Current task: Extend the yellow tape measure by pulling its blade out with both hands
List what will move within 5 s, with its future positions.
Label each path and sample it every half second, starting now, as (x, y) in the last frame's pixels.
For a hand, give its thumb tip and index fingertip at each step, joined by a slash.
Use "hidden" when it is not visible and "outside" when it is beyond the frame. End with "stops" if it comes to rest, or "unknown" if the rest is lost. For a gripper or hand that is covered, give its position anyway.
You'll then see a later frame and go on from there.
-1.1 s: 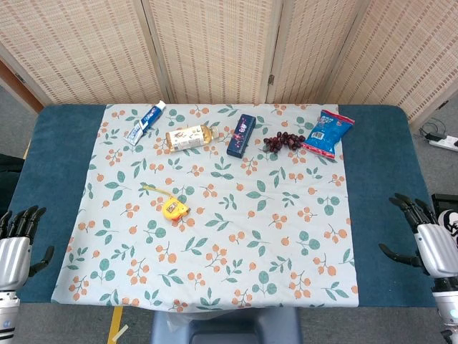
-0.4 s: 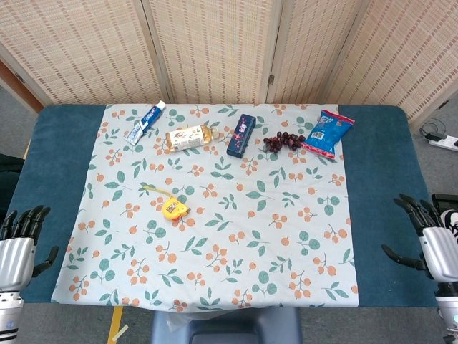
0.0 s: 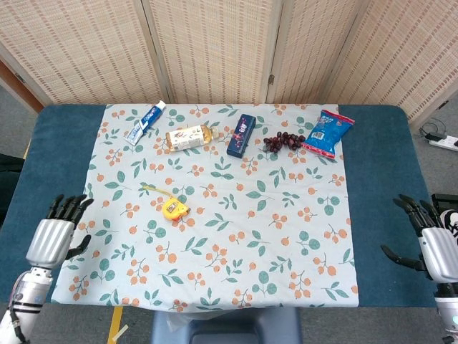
yellow tape measure: (175, 209) (175, 209) (175, 209) (175, 209) (177, 211) (182, 210) (196, 212) (208, 211) (216, 214) stops
left hand: (89, 236)/(92, 200) (143, 220)/(160, 192) (161, 221)/(180, 197) (164, 219)/(180, 199) (168, 220)/(183, 200) (173, 221)/(187, 199) (188, 224)/(201, 199) (200, 223)/(212, 196) (208, 225)/(220, 199) stops
right hand: (381, 247)/(394, 200) (377, 244)/(388, 198) (381, 245)/(393, 198) (381, 244)/(394, 198) (378, 243)/(390, 197) (339, 239)/(341, 194) (275, 230)/(267, 202) (246, 227)/(239, 203) (237, 225)/(231, 203) (235, 225)/(230, 206) (236, 224)/(234, 209)

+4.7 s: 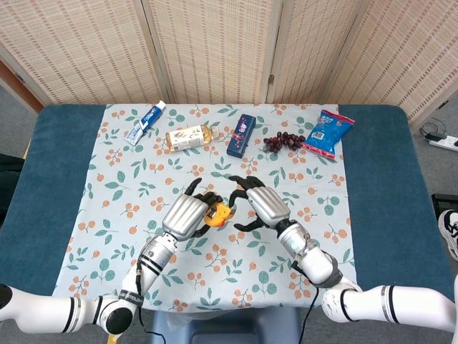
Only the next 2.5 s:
yellow tape measure: (218, 214) (218, 214) (218, 215) (216, 215) (205, 214) (189, 212)
left hand: (209, 226)/(223, 200) (209, 226)/(222, 200) (209, 226)/(221, 200) (206, 226)/(219, 201) (194, 224)/(206, 200) (180, 221)/(191, 199)
right hand: (235, 225)/(230, 206) (236, 224)/(235, 211) (237, 222)/(239, 214) (241, 219)/(243, 213) (253, 218)/(255, 212) (273, 218)/(276, 213)

